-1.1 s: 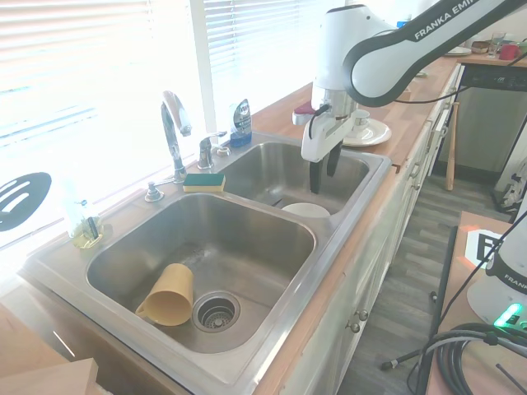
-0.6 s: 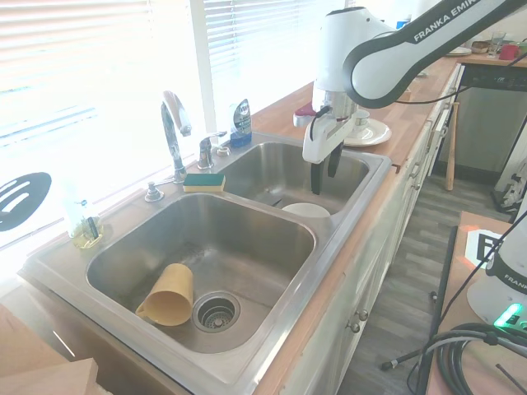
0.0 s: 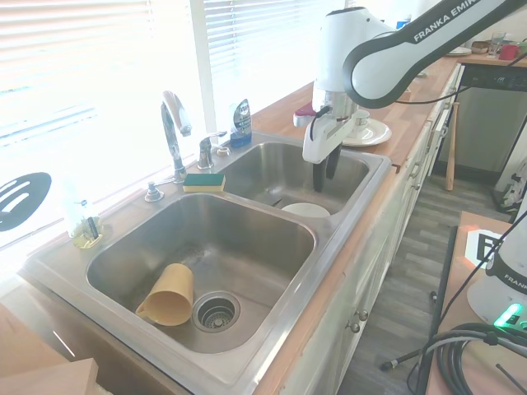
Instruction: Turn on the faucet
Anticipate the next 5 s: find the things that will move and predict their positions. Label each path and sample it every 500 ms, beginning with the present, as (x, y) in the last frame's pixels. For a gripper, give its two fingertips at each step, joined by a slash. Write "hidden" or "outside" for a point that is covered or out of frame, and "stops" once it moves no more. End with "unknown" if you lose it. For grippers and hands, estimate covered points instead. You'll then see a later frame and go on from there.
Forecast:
gripper: (331, 178)/(321, 191) (329, 181)/(323, 188) (320, 178)/(318, 180) (272, 158)/(272, 158) (235, 157)/(235, 157) (227, 151)/(227, 151) (213, 139)/(213, 139) (211, 131)/(211, 131) (222, 143)/(222, 143) (255, 165)/(255, 165) (295, 171)/(295, 171)

